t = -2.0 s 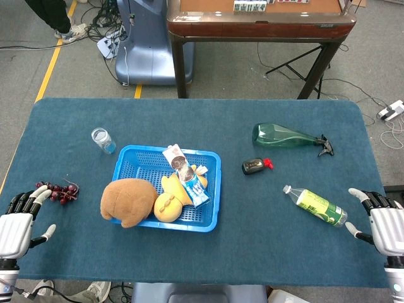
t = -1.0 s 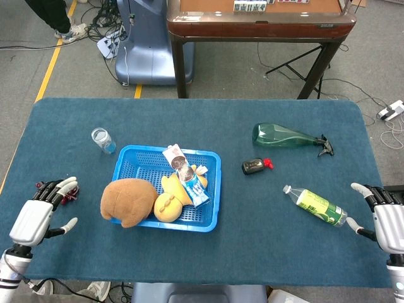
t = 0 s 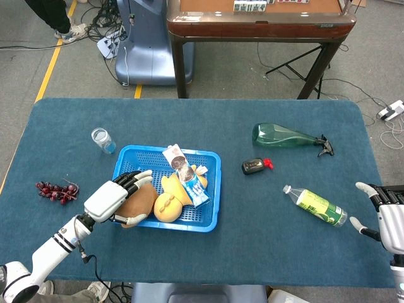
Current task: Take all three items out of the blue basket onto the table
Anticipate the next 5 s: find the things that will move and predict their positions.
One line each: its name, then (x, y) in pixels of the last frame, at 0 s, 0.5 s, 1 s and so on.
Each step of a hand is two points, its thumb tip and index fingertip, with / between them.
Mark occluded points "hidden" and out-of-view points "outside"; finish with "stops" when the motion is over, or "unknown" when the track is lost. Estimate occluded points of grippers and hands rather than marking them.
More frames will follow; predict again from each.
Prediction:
brown capybara plush: (129, 201) (131, 199) (128, 181) (90, 162) (66, 171) (66, 185) (70, 191) (86, 195) (93, 194) stops
left robot hand: (146, 216)/(151, 178) (143, 211)/(153, 186) (135, 191)/(137, 171) (98, 167)/(95, 148) (75, 174)/(71, 154) (75, 190)/(68, 158) (78, 195)/(66, 161) (81, 197)/(66, 159) (81, 201)/(65, 159) (75, 202)/(58, 161) (70, 201)/(51, 160)
right robot hand: (351, 218)/(357, 184) (353, 220)/(359, 186) (353, 218)/(360, 184) (353, 218)/(360, 184) (350, 217)/(357, 183) (344, 214)/(348, 179) (324, 207)/(318, 173) (297, 202)/(282, 173) (251, 198)/(229, 174) (207, 196)/(184, 175) (189, 198)/(167, 182)

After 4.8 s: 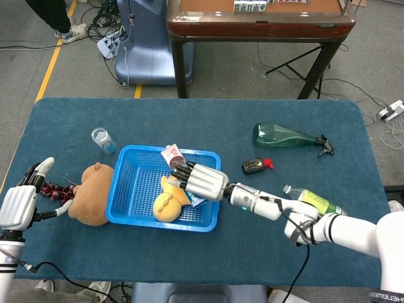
blue and pink Oreo box: (185, 176) (186, 177) (183, 170) (225, 176) (258, 203) (256, 207) (254, 210) stops
yellow duck plush: (179, 193) (178, 193) (178, 193) (178, 193) (178, 193) (178, 193) (178, 193) (178, 193) (179, 195) (174, 184) (213, 162)
left robot hand: (71, 201)/(53, 160) (68, 201)/(49, 160) (66, 201)/(46, 160) (71, 200)/(52, 159) (78, 201)/(61, 158) (77, 201)/(59, 158) (74, 201)/(56, 158) (67, 202)/(47, 159) (65, 202)/(44, 160) (65, 202)/(44, 159) (69, 202)/(50, 158)
right robot hand: (191, 198)/(168, 181) (186, 198)/(167, 184) (179, 193)/(163, 181) (225, 194)/(208, 181) (254, 215)/(239, 205) (243, 209)/(216, 188) (221, 205)/(185, 177) (196, 201)/(160, 174) (192, 199)/(166, 181) (187, 189)/(166, 168) (226, 171)/(210, 145)

